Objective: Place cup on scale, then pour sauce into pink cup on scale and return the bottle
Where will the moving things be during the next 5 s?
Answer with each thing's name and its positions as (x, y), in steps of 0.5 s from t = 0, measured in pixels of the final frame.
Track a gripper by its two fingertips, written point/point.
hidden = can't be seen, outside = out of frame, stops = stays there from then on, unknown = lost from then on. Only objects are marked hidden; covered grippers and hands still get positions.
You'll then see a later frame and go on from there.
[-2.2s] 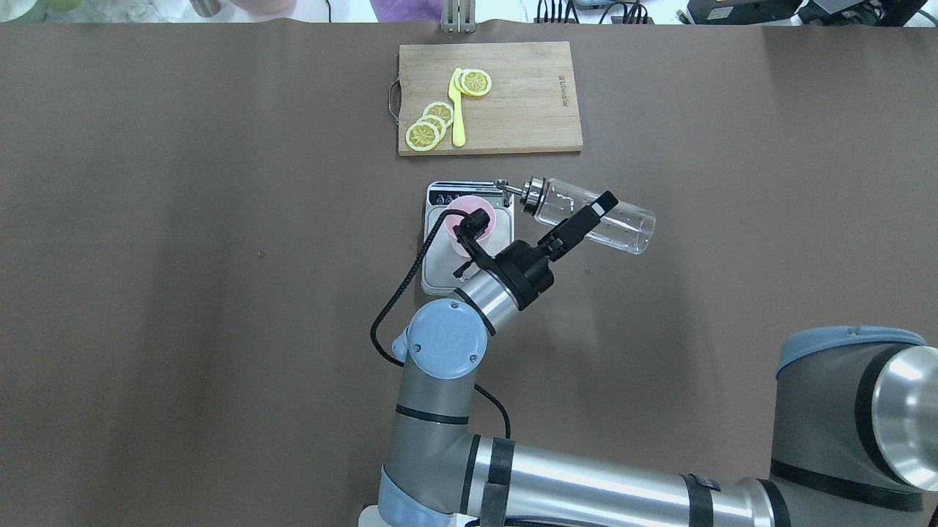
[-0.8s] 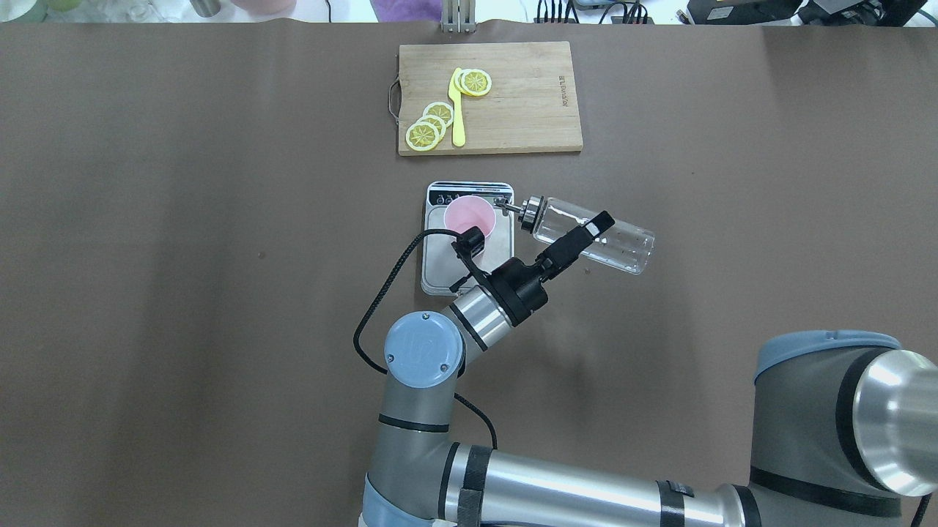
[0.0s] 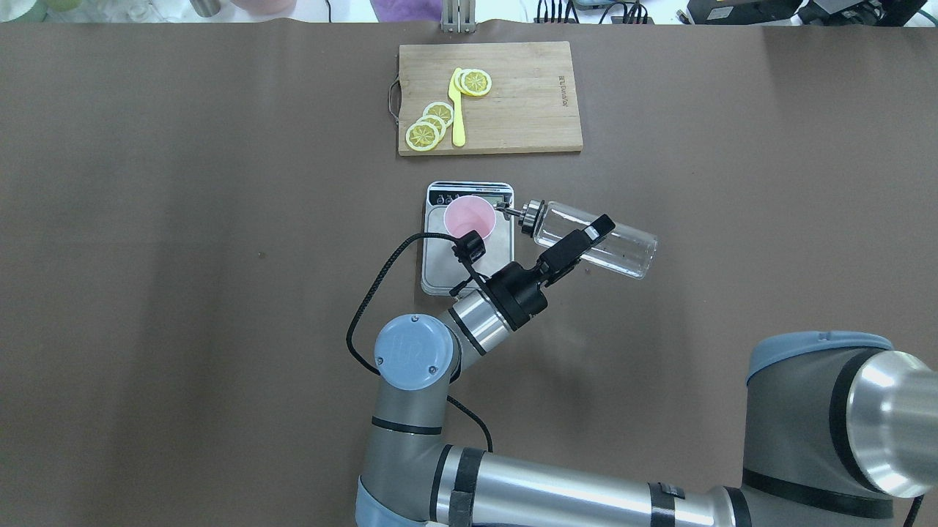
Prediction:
clear glass bottle with metal spout: (591, 239) (586, 245) (586, 249) (584, 247) (582, 246) (582, 246) (582, 246) (580, 246) (573, 243) (567, 240) (563, 233)
black two-finger gripper: (610, 221)/(599, 242) (605, 229)/(595, 248) (605, 231)/(595, 252) (602, 230)/(592, 250) (598, 228)/(589, 249) (597, 228)/(589, 249) (596, 228)/(589, 249) (596, 228)/(588, 249) (590, 227)/(581, 246) (586, 224)/(576, 243) (584, 217)/(573, 236)

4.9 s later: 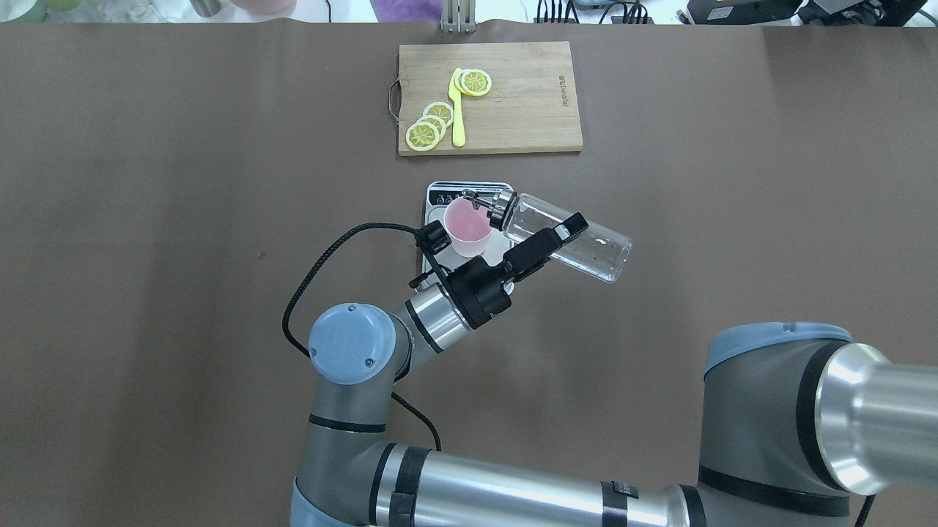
clear glass bottle with metal spout: (564, 236) (566, 226) (593, 213) (623, 201) (638, 182) (631, 173) (636, 181) (646, 193) (660, 201) (671, 208) (673, 210)
black two-finger gripper: (583, 220)/(573, 239) (591, 208)/(576, 230) (624, 198)/(599, 223) (659, 188)/(620, 215) (679, 175)/(619, 199) (671, 174)/(605, 190) (668, 183)/(609, 199) (673, 191)/(620, 206) (681, 195)/(633, 207) (688, 198)/(642, 210) (690, 199)/(645, 211)

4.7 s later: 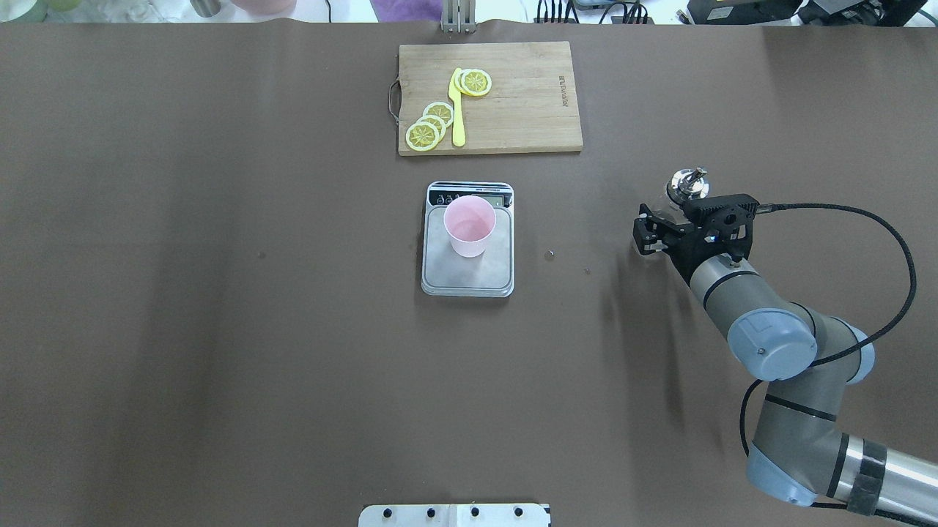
black two-finger gripper: (689, 199)/(643, 211) (690, 199)/(646, 211) (692, 199)/(646, 211) (693, 199)/(646, 211) (697, 197)/(645, 209) (702, 196)/(643, 207) (705, 214)/(646, 223) (708, 235)/(648, 243) (733, 253)/(672, 261) (769, 258)/(706, 267) (817, 234)/(756, 245)

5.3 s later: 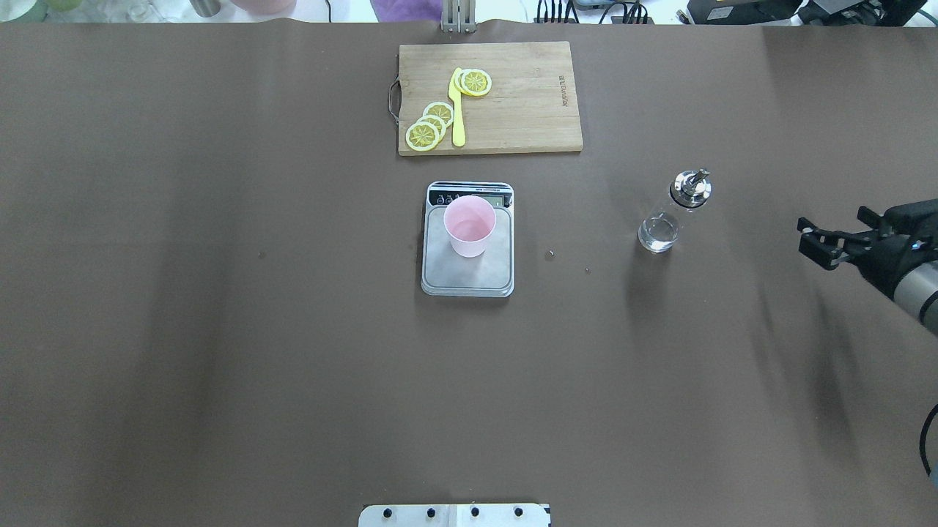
black two-finger gripper: (862, 209)/(802, 221) (932, 151)/(911, 167) outside outside outside outside outside outside outside outside outside

